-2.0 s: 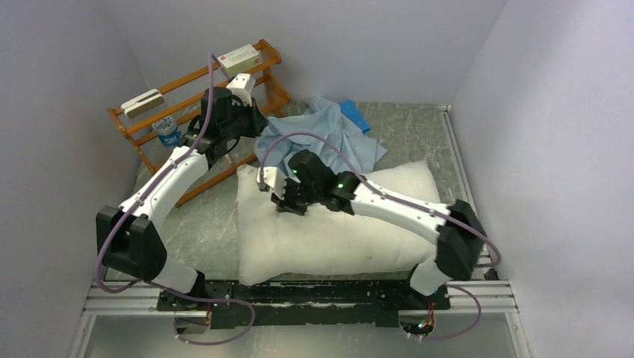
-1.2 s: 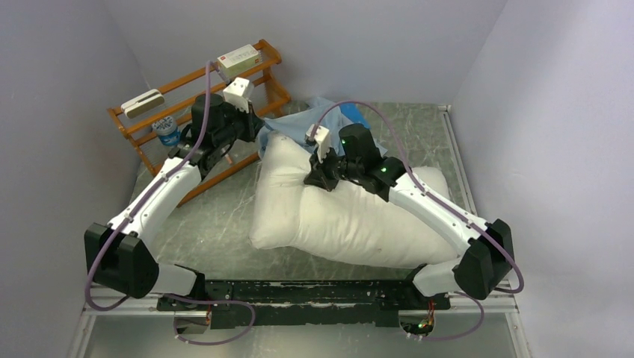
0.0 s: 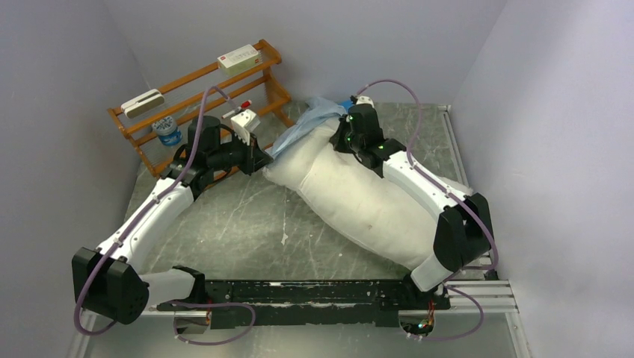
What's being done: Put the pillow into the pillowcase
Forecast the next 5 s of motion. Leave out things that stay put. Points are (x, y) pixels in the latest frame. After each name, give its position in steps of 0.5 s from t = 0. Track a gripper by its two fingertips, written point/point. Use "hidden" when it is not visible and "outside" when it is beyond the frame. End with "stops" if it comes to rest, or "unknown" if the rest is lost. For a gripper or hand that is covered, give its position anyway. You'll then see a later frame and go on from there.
white pillow: (367, 191) (374, 190) (378, 191) (378, 192) (380, 194) (379, 192) (376, 179) (373, 161) (372, 150) (363, 150) (367, 158)
light blue pillowcase: (306, 127) (314, 130) (316, 133) (315, 135) (314, 134) (312, 132) (317, 116) (329, 92) (334, 85) (365, 64) (384, 53)
robot's left gripper: (272, 160)/(272, 160) (288, 174)/(288, 174) (307, 189)/(307, 189) (306, 188)/(306, 188) (306, 185)/(306, 185) (305, 185)/(305, 185) (321, 133)/(321, 134) (344, 148)/(344, 148) (349, 148)/(355, 161) (291, 116)/(310, 141) (280, 111)/(305, 124)
robot's right gripper: (334, 139)/(334, 140) (345, 130)/(346, 130) (350, 129)/(351, 130) (338, 135)/(362, 128) (334, 167)/(354, 146) (333, 162)/(334, 162) (352, 130)/(352, 130) (370, 113)/(371, 113) (376, 102)/(376, 103) (393, 92)/(393, 92) (397, 93)/(397, 93)

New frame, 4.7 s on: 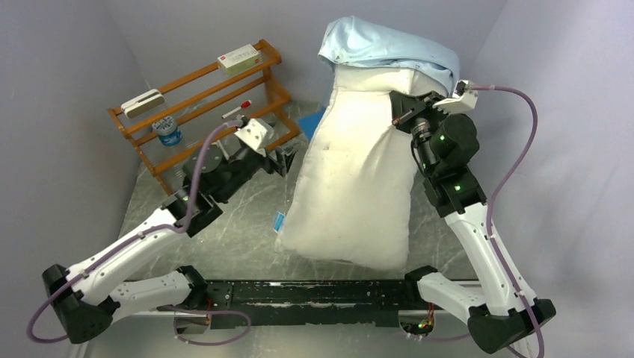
white pillow: (359, 156) (375, 160) (364, 165) (357, 165) (353, 165) (361, 164) (360, 168) (353, 179) (350, 185) (348, 190) (344, 197)
light blue pillowcase: (389, 53) (379, 53) (352, 59) (342, 59) (335, 64) (326, 87) (317, 105) (308, 116) (305, 121) (299, 129) (289, 143)
robot's left gripper: (276, 123)/(300, 142) (268, 95)/(292, 104) (278, 88)/(301, 104) (277, 86)/(299, 98) (291, 84)/(291, 85) (313, 146)/(313, 147) (320, 166)/(323, 173) (288, 177)/(299, 196) (276, 144)/(295, 160) (303, 107)/(323, 125) (311, 104)/(332, 121)
robot's right gripper: (395, 92)/(395, 92) (397, 96)/(398, 97) (385, 105)/(386, 105) (380, 102)/(380, 102) (375, 100)/(375, 100) (378, 102)/(378, 102) (370, 107)/(370, 107) (360, 135)/(360, 135) (347, 144)/(347, 144) (337, 148)/(337, 148) (321, 157)/(321, 157)

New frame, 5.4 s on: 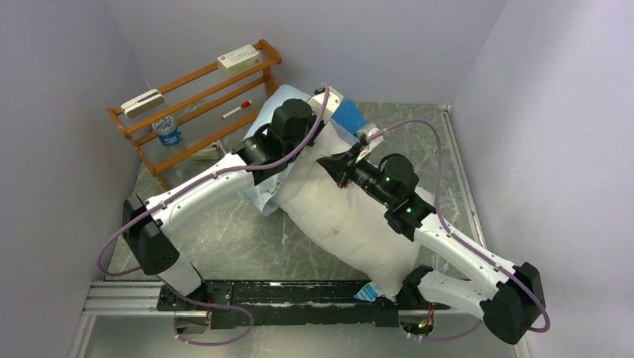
white pillow: (344, 198) (340, 193) (344, 192) (347, 175) (340, 167) (345, 171) (352, 172) (359, 182) (367, 178) (367, 186) (360, 195)
light blue pillowcase: (288, 141) (290, 132) (299, 127) (318, 100) (345, 78) (344, 83) (344, 86) (320, 114) (329, 120) (318, 136) (304, 150)
robot's left gripper: (315, 116)/(315, 117) (332, 136)/(332, 136) (343, 161)/(346, 164) (278, 143)/(297, 159) (259, 128)/(285, 140) (249, 99)/(279, 112) (285, 105)/(286, 106) (315, 155)/(315, 155) (327, 185)/(328, 185) (337, 193)/(337, 193) (333, 199)/(333, 200)
robot's right gripper: (319, 157)/(319, 157) (317, 154)/(317, 154) (328, 148)/(328, 148) (353, 122)/(354, 122) (364, 108)/(365, 108) (365, 115)/(365, 115) (361, 117)/(361, 117) (360, 119)/(361, 119) (375, 118)/(376, 118) (368, 124)/(369, 125) (355, 148)/(381, 153)

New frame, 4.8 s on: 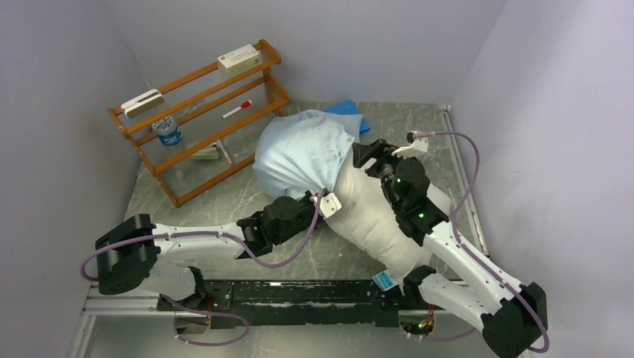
white pillow: (361, 195) (359, 195) (359, 195) (356, 194) (350, 185) (361, 177) (372, 180) (364, 202) (361, 216) stops
light blue pillowcase: (304, 150) (304, 149) (305, 148) (302, 146) (287, 153) (283, 171) (288, 187) (286, 198) (281, 208) stops
robot's left gripper: (336, 197)/(336, 197) (329, 193)/(329, 193) (330, 182)/(330, 183) (330, 181)/(330, 181) (350, 159)/(350, 159) (372, 209)/(372, 209) (344, 185)/(356, 205) (290, 173)/(311, 185) (293, 153)/(316, 162) (322, 163)/(343, 175) (329, 161)/(345, 168)
robot's right gripper: (355, 143)/(375, 149) (352, 159)/(381, 157) (340, 191)/(363, 170) (339, 185)/(344, 180) (357, 145)/(357, 145) (372, 133)/(373, 133) (378, 147)/(378, 148) (349, 171)/(357, 168) (352, 142)/(379, 139) (364, 166)/(391, 174) (386, 171)/(411, 186)

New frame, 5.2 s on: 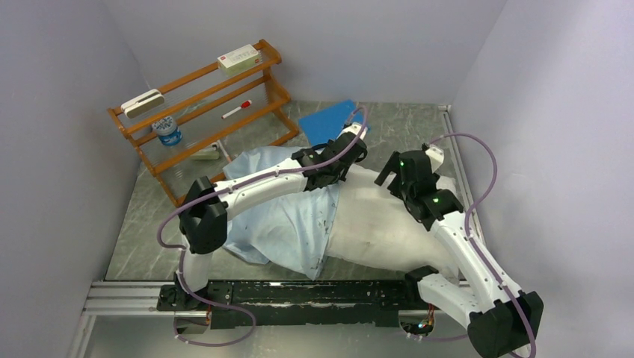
white pillow: (361, 219) (361, 219) (361, 218) (361, 218) (361, 218) (360, 217) (357, 213) (348, 205) (343, 193) (347, 181) (335, 173)
light blue pillowcase: (279, 212) (283, 211) (282, 210) (282, 210) (282, 210) (282, 210) (281, 208) (281, 199) (283, 180) (289, 161) (292, 114)
robot's left gripper: (337, 165)/(339, 166) (370, 163)/(371, 163) (372, 158)/(376, 160) (315, 138)/(332, 143) (283, 169)/(301, 175) (280, 188)/(296, 192) (285, 186)/(300, 189) (296, 121)/(312, 127) (288, 120)/(301, 129) (288, 127)/(304, 140) (298, 140)/(313, 156)
robot's right gripper: (381, 175)/(407, 189) (365, 182)/(387, 195) (365, 175)/(385, 187) (352, 166)/(376, 164) (334, 198)/(350, 171) (345, 224)/(353, 195) (333, 206)/(334, 206) (338, 183)/(339, 183) (344, 168)/(344, 168) (349, 154)/(350, 154) (340, 134)/(340, 134)

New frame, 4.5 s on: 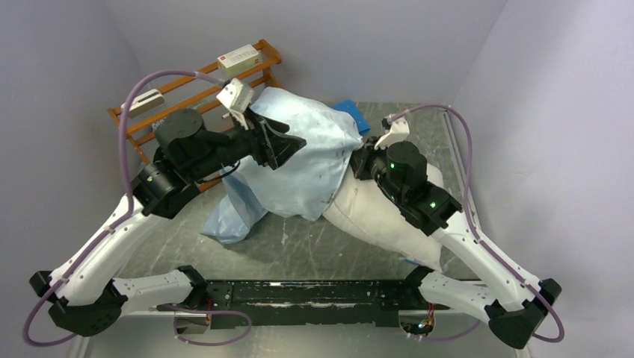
white pillow: (348, 180) (334, 173) (327, 185) (332, 188) (337, 188) (333, 184) (330, 178) (331, 169) (336, 172) (354, 180) (352, 184)
light blue pillowcase: (289, 160) (292, 111) (336, 105) (340, 111) (338, 113) (354, 110) (358, 109) (371, 110) (368, 107) (363, 112) (356, 121)
robot's left gripper: (290, 127)/(305, 140) (298, 140)/(313, 157) (297, 139)/(312, 158) (289, 146)/(305, 161) (284, 139)/(303, 159) (300, 140)/(301, 140) (298, 161)/(298, 161) (297, 181)/(297, 181) (279, 135)/(295, 147) (291, 201)/(298, 207) (298, 197)/(305, 201)
robot's right gripper: (349, 152)/(349, 152) (340, 134)/(341, 134) (344, 144)/(344, 144) (346, 150)/(346, 151) (347, 151)/(348, 151) (344, 151)/(344, 151) (352, 136)/(352, 136) (355, 132)/(356, 132) (349, 137)/(349, 137) (349, 144)/(360, 145) (320, 167)/(350, 165)

